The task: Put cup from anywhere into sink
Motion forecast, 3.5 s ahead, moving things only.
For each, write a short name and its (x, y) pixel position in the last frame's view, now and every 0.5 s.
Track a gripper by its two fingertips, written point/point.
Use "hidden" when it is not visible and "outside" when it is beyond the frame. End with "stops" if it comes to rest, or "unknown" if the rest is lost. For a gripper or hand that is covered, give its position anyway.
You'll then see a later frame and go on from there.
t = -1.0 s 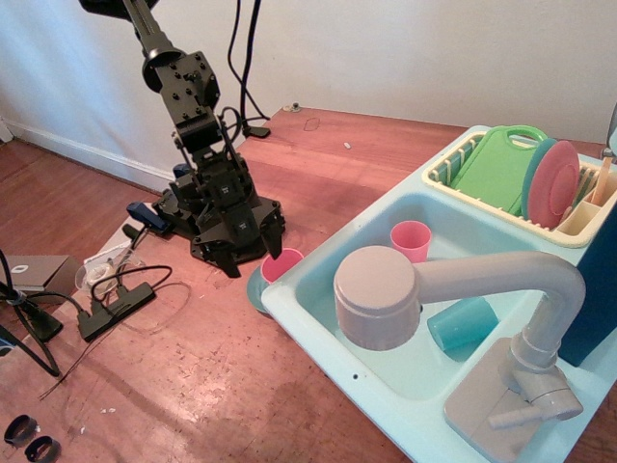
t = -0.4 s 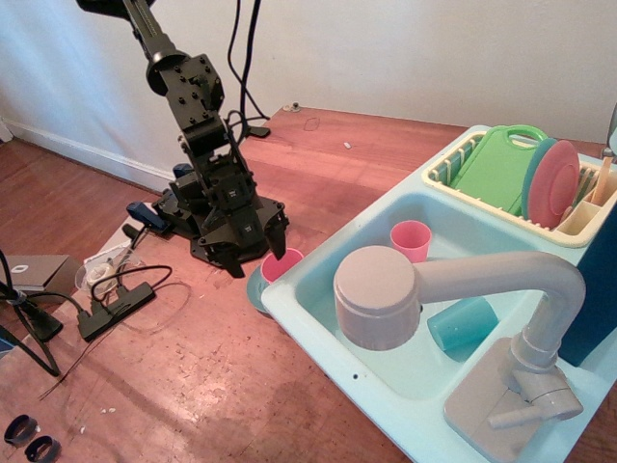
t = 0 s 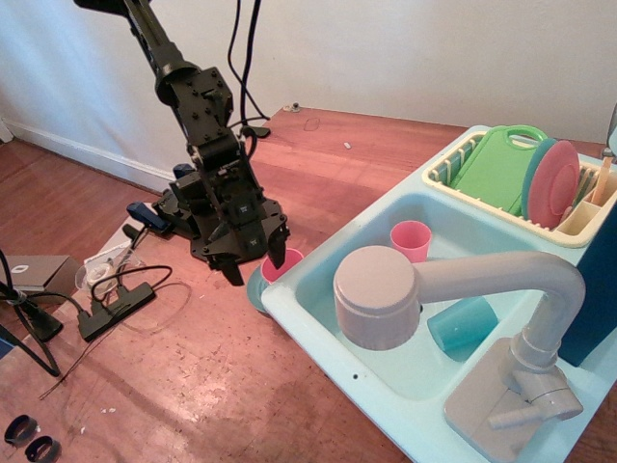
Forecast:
pink cup with handle: (285, 272) (286, 272) (286, 273) (291, 272) (294, 244) (314, 190) (419, 196) (455, 245)
black robot gripper: (239, 285)/(279, 267) (248, 292)/(286, 274) (257, 299)/(293, 281) (267, 289)/(284, 279) (269, 258)/(278, 251) (282, 204)/(293, 198) (374, 211)/(390, 206) (413, 260)/(427, 256)

